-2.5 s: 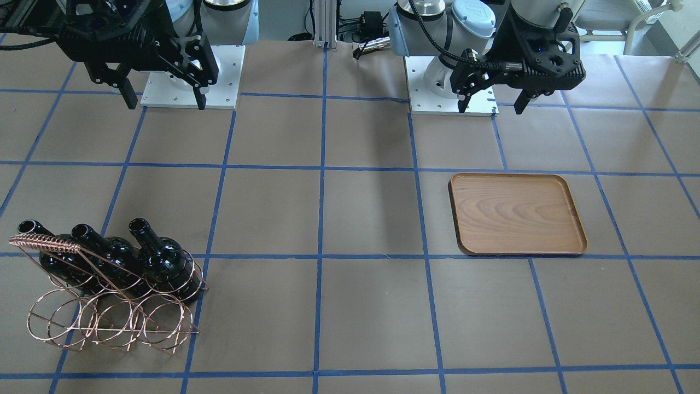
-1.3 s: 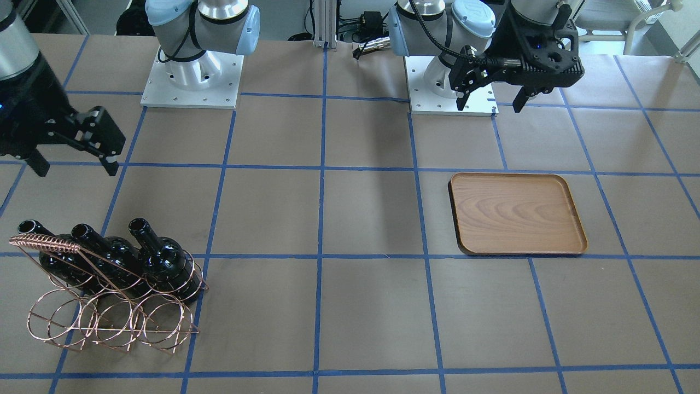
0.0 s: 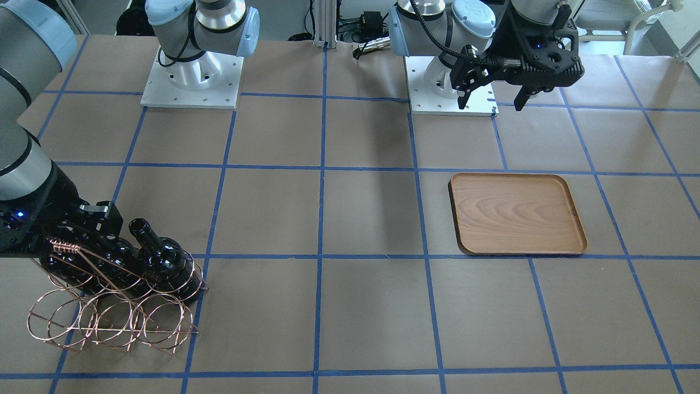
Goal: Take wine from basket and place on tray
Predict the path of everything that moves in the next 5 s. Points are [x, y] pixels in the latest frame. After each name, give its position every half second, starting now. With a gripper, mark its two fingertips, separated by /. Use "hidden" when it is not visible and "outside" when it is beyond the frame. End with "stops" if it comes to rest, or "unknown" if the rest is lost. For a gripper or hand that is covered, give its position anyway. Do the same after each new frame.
dark wine bottle: [115, 263] [115, 263] [115, 263] [115, 263] [115, 263] [115, 263] [115, 263] [115, 263] [115, 263] [100, 209] [132, 173]
robot's right gripper: [113, 240]/[70, 239] [111, 239]/[79, 239] [114, 234]/[86, 234] [111, 233]/[93, 233] [110, 234]/[92, 234] [115, 235]/[83, 235] [109, 241]/[82, 241] [109, 245]/[83, 245] [103, 244]/[84, 244] [78, 192]/[57, 192] [83, 104]/[60, 103]

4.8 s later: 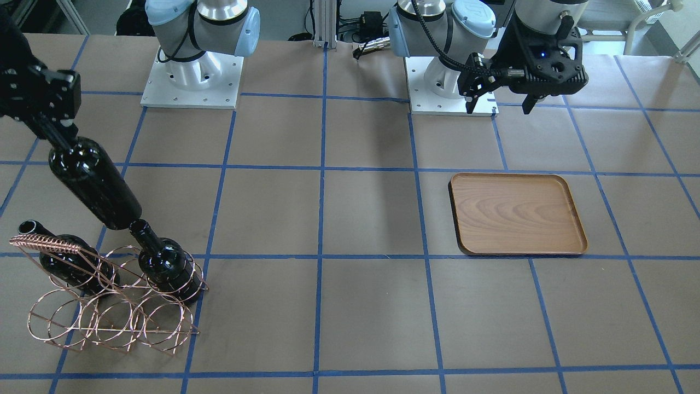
dark wine bottle: [92, 178] [172, 167] [257, 167] [332, 185] [335, 188] stops
robot's left gripper: [524, 106]/[472, 107] [523, 106]/[471, 108] [523, 110]/[471, 111] [530, 116]/[479, 118] [545, 119]/[492, 120] [554, 120]/[502, 120] [555, 119]/[503, 119] [554, 122]/[502, 122] [538, 122]/[485, 123] [461, 127]/[409, 121] [396, 134]/[349, 125]
robot's right gripper: [72, 139]/[49, 138] [128, 100]/[106, 98] [261, 129]/[242, 125] [343, 157]/[327, 152] [351, 163]/[336, 158] [345, 165]/[331, 160] [351, 162]/[334, 157] [353, 162]/[311, 151] [247, 151]/[188, 148] [153, 123]/[84, 122] [152, 124]/[85, 124]

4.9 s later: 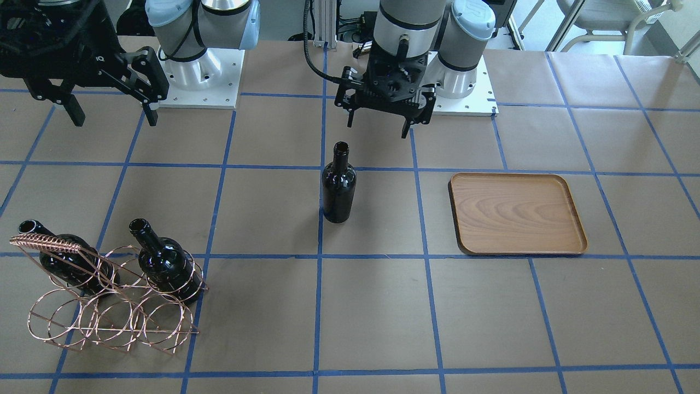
dark wine bottle: [338, 189] [338, 189] [338, 189] [338, 189] [343, 190] [356, 192] [390, 194] [454, 193] [517, 193] [539, 191] [536, 188]
robot's left gripper: [406, 131]/[358, 122] [377, 146]/[333, 136] [368, 160]/[330, 151] [364, 159]/[331, 151] [356, 157]/[338, 153] [357, 156]/[343, 152] [413, 164]/[397, 160] [521, 171]/[502, 168] [572, 160]/[555, 157] [579, 158]/[564, 155] [576, 158]/[560, 155]

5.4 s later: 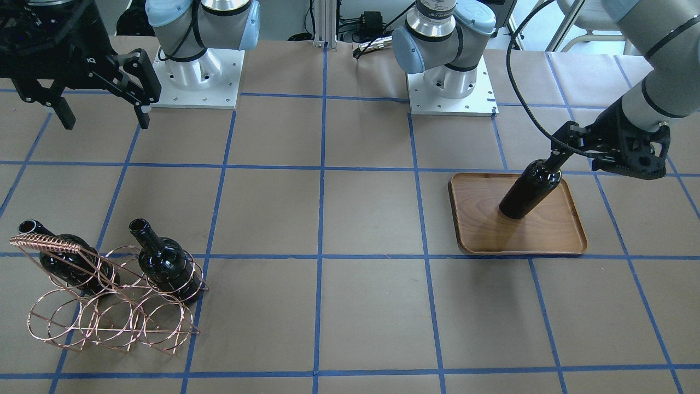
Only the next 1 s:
robot's left gripper: [595, 155]/[559, 149] [604, 142]/[555, 141] [535, 129]/[483, 128]

